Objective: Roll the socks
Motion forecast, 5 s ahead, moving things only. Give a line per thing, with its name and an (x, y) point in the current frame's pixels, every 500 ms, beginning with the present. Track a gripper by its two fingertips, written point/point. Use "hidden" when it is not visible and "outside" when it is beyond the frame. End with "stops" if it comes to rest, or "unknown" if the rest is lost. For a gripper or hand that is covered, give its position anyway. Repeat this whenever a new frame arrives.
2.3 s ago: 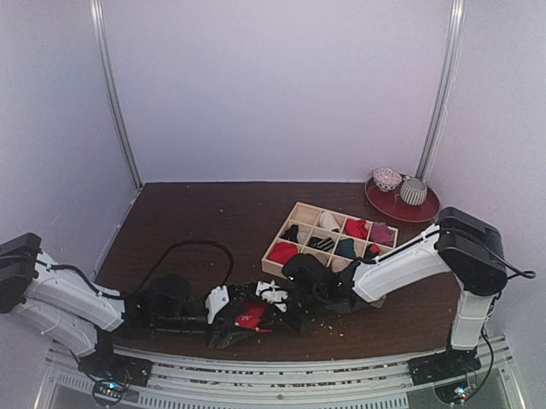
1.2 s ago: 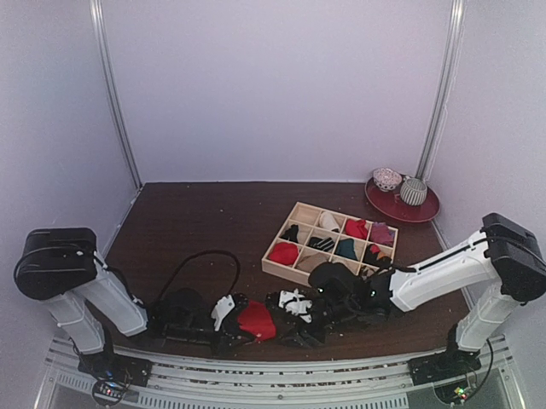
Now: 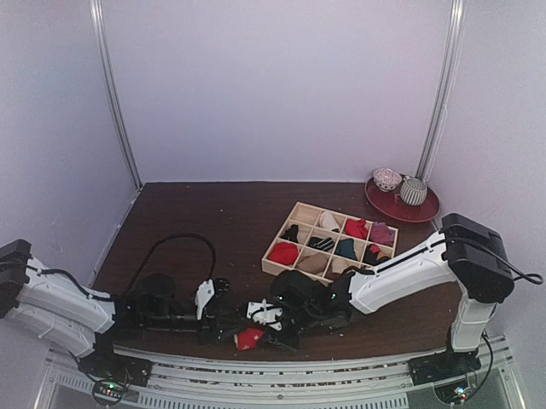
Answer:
red snowflake sock: (250, 337) (252, 330) (256, 327) (259, 324) (259, 324) (257, 326) (259, 329) (262, 331) (265, 333) (261, 330) (262, 325)
left gripper: (246, 327)/(242, 317) (248, 341)/(245, 324) (253, 335)/(246, 326) (255, 339)/(252, 327) (254, 339)/(251, 326) (251, 336)/(249, 322) (258, 338)/(255, 327) (261, 337)/(258, 328) (263, 336)/(259, 329) (261, 336)/(257, 327) (265, 328)/(260, 323)
right gripper: (260, 341)/(254, 330) (259, 344)/(258, 335) (267, 342)/(270, 328) (253, 341)/(254, 329) (255, 339)/(256, 327) (266, 335)/(267, 324) (266, 339)/(269, 327) (270, 341)/(270, 330) (275, 344)/(270, 332) (271, 339)/(268, 329) (270, 334)/(270, 324)

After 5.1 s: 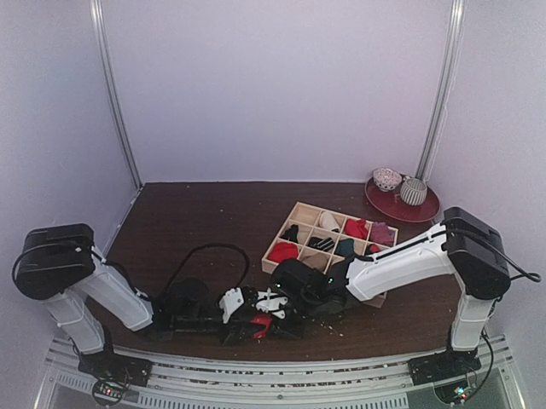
red snowflake sock: (262, 325) (265, 325) (269, 327) (267, 328) (268, 328) (269, 328) (272, 306) (294, 241) (307, 208) stops
left gripper: (265, 327)/(260, 322) (266, 323)/(262, 319) (264, 326)/(261, 321) (264, 326)/(260, 322) (264, 326)/(260, 322) (262, 328)/(259, 323) (248, 316)/(241, 313) (235, 291)/(224, 291) (242, 284)/(231, 283) (247, 285)/(237, 285) (243, 288)/(232, 287)
right gripper: (270, 333)/(270, 324) (276, 334)/(273, 323) (284, 327)/(269, 322) (274, 335)/(269, 330) (272, 333)/(266, 330) (272, 331)/(266, 329) (276, 308)/(270, 304) (301, 246)/(294, 240) (315, 215)/(309, 207) (310, 217)/(305, 209) (309, 218)/(304, 211)

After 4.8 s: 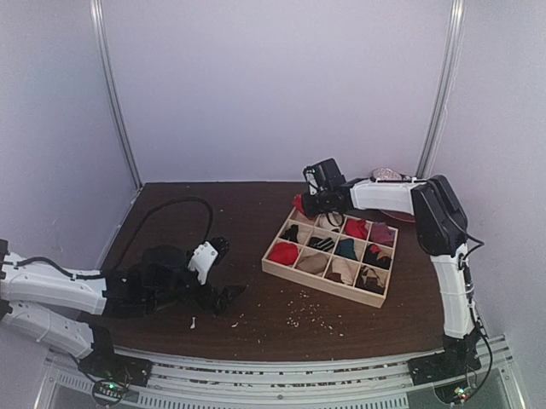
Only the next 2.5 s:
left gripper: (247, 286)/(235, 286) (241, 289)/(230, 289) (241, 292)/(230, 291) (240, 291)/(229, 290) (237, 292)/(227, 291) (234, 271)/(221, 271)
right gripper: (309, 216)/(304, 207) (308, 220)/(303, 214) (306, 222)/(299, 216) (302, 222)/(295, 217) (308, 215)/(302, 210) (314, 205)/(308, 199)

